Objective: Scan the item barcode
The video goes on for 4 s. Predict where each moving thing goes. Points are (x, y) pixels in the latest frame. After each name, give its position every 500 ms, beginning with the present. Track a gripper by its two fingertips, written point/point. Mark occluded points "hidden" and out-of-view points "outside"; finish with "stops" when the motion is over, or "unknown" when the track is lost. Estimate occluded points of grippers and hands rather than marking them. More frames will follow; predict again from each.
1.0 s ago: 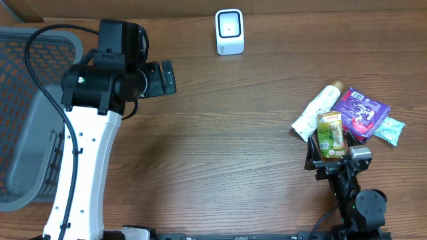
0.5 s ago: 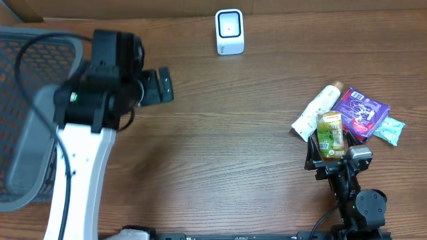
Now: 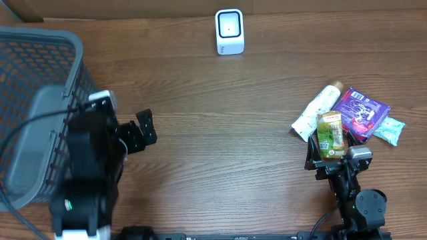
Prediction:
left gripper: (132, 121)/(147, 110) (122, 129)/(156, 125) (119, 136)/(163, 136) (124, 138)/(166, 140) stops

